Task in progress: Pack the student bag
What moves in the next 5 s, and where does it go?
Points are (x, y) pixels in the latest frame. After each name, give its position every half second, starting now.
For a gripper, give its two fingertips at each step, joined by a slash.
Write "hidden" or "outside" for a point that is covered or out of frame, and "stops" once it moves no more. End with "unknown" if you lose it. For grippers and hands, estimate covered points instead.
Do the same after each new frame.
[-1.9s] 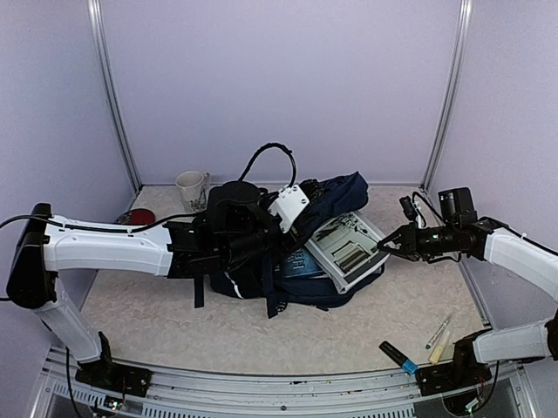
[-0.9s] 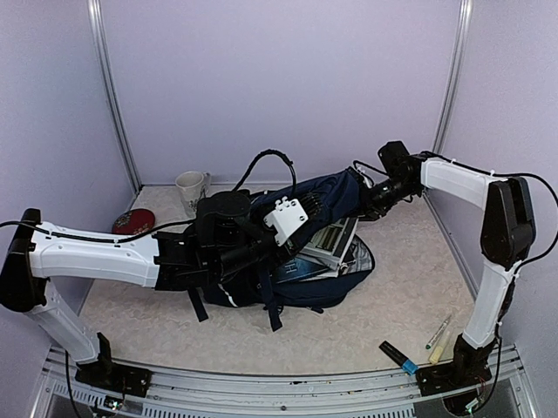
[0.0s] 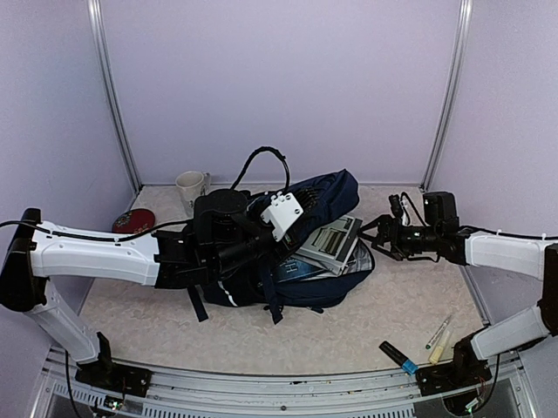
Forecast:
grey and white book: (323, 241) (323, 242) (321, 243) (317, 244) (316, 245) (315, 243) (316, 239) hidden (321, 277) (320, 274) (319, 270)
blue book: (295, 266) (294, 266) (293, 267) (293, 268) (301, 271) (304, 271) (306, 267) hidden hidden hidden hidden
robot's left gripper: (308, 216)/(310, 218) (309, 216)/(310, 218) (305, 215)/(306, 217) (291, 207)/(292, 209) (320, 230)/(321, 232) (321, 219)/(323, 221) (322, 191)/(324, 192) (293, 195)/(317, 235) (220, 261)/(246, 282) (220, 270)/(249, 296) (223, 275)/(249, 305)
robot's right gripper: (358, 232)/(371, 245) (351, 224)/(356, 232) (352, 226)/(353, 227) (357, 228)/(358, 230) (344, 222)/(345, 224) (333, 213)/(344, 226) (360, 205)/(382, 213) (339, 267)/(350, 266) (309, 322)/(318, 314) (340, 264)/(352, 260) (347, 253)/(356, 247)

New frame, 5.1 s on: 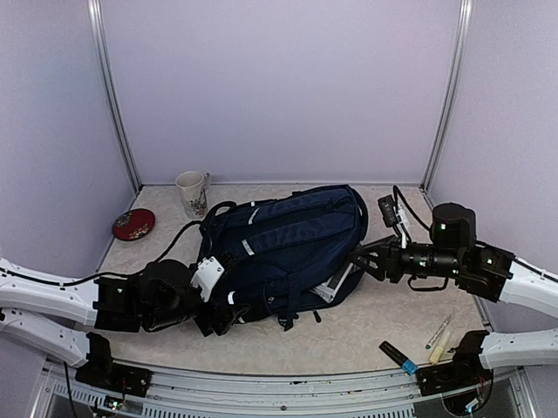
grey and white book: (319, 269) (319, 269) (314, 260) (312, 258) (312, 258) hidden hidden hidden hidden hidden hidden
robot's left gripper: (223, 277)/(249, 308) (225, 278)/(251, 307) (228, 277)/(252, 306) (230, 281)/(245, 300) (237, 281)/(253, 306) (251, 294)/(251, 294) (265, 300)/(265, 300) (281, 302)/(281, 302) (271, 292)/(271, 292) (249, 278)/(249, 279) (203, 252)/(214, 259)
robot's right gripper: (349, 258)/(357, 252) (329, 328)/(332, 325) (340, 273)/(342, 273) (356, 275)/(359, 275) (339, 313)/(342, 311) (280, 312)/(283, 310) (284, 299)/(290, 297) (296, 294)/(296, 294) (324, 281)/(324, 281) (357, 270)/(357, 270) (337, 276)/(337, 276)

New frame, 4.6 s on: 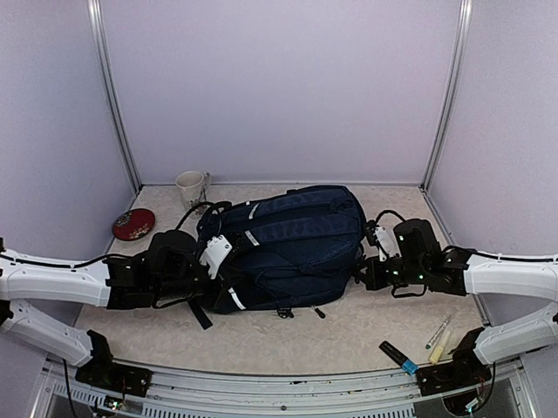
navy blue backpack: (278, 249) (273, 249) (268, 248) (268, 248) (277, 248) (277, 248) (275, 248) (275, 248) (265, 256) (258, 262) (258, 262)
robot's left gripper: (242, 274)/(242, 274) (202, 248)/(225, 265) (311, 293)/(312, 324) (313, 269)/(315, 281) (273, 258)/(273, 258) (292, 272)/(290, 325) (318, 250)/(328, 277) (317, 250)/(318, 252) (283, 260)/(284, 261) (261, 272)/(262, 273) (261, 272)/(262, 273)
robot's right gripper: (355, 271)/(355, 271) (337, 278)/(337, 278) (336, 279)/(336, 279) (337, 279)/(337, 279) (350, 273)/(350, 273) (349, 274)/(349, 274) (349, 272)/(349, 272) (352, 260)/(352, 260) (374, 233)/(374, 233) (345, 262)/(346, 261) (313, 307)/(319, 297)

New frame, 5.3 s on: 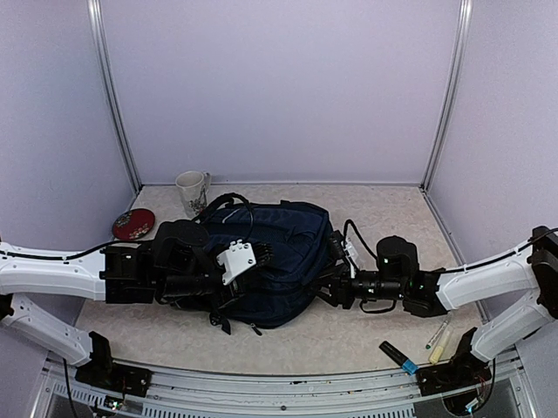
navy blue backpack: (258, 262) (258, 262) (257, 261) (257, 261) (258, 265) (255, 265) (253, 264) (240, 263) (223, 264) (206, 264) (210, 268)
robot's left gripper: (261, 271)/(261, 273) (261, 271)/(261, 272) (261, 271)/(261, 272) (239, 267)/(240, 269) (281, 251)/(298, 291) (319, 251)/(338, 286) (309, 273)/(310, 274) (269, 275)/(270, 276) (262, 273)/(275, 318) (230, 255)/(251, 293) (230, 261)/(241, 277)
robot's right gripper: (305, 287)/(311, 281) (300, 289)/(304, 286) (306, 289)/(307, 289) (334, 266)/(334, 266) (340, 276)/(340, 276) (342, 276)/(342, 276) (340, 272)/(340, 272) (324, 261)/(324, 261) (294, 277)/(294, 277) (251, 289)/(251, 289) (263, 290)/(263, 290)

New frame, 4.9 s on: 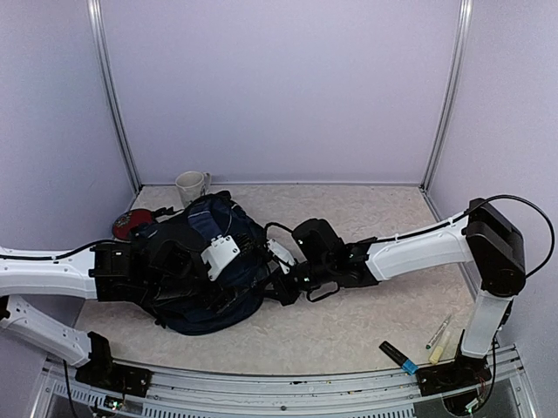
navy blue backpack: (202, 265) (230, 277) (247, 284) (247, 284) (245, 284) (264, 274) (284, 265) (281, 266) (280, 266) (286, 259) (312, 228)
robot's left gripper: (227, 260)/(246, 289) (267, 278)/(267, 280) (288, 301)/(289, 303) (276, 308)/(277, 310) (269, 319)/(269, 321) (278, 295)/(278, 296) (275, 291)/(275, 293) (271, 293)/(271, 294) (273, 294)/(273, 295) (297, 257)/(297, 259) (293, 153)/(294, 154)
robot's right gripper: (258, 291)/(258, 291) (297, 294)/(297, 294) (331, 299)/(331, 299) (329, 275)/(329, 275) (318, 265)/(318, 265) (355, 259)/(355, 259) (362, 257)/(368, 256) (358, 239)/(371, 233) (329, 272)/(335, 265) (341, 225)/(341, 225) (346, 135)/(346, 135)

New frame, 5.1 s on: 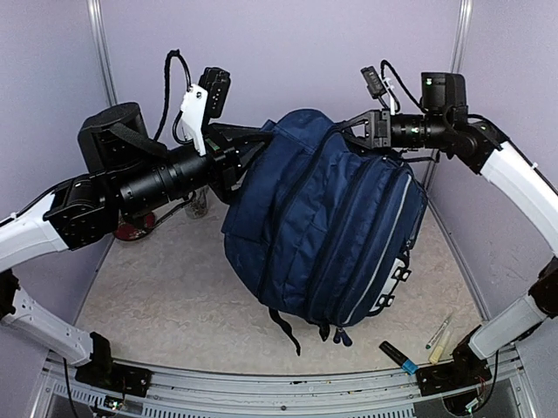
navy blue backpack: (319, 219) (276, 242) (289, 251) (285, 258) (295, 261) (300, 262) (292, 268) (279, 273) stops
robot's left gripper: (268, 135)/(269, 136) (188, 223)/(189, 223) (210, 267)/(237, 281) (219, 189)/(235, 214) (229, 236)/(246, 239) (227, 235)/(247, 247) (281, 180)/(302, 196) (297, 210)/(316, 238) (298, 221)/(316, 247) stops
robot's right gripper: (334, 131)/(334, 131) (305, 159)/(317, 160) (340, 220)/(354, 220) (362, 245)/(378, 245) (336, 243)/(349, 245) (334, 201)/(345, 202) (342, 233)/(349, 234) (331, 244)/(337, 241) (340, 261)/(343, 256) (341, 271)/(342, 267) (334, 270)/(334, 269)

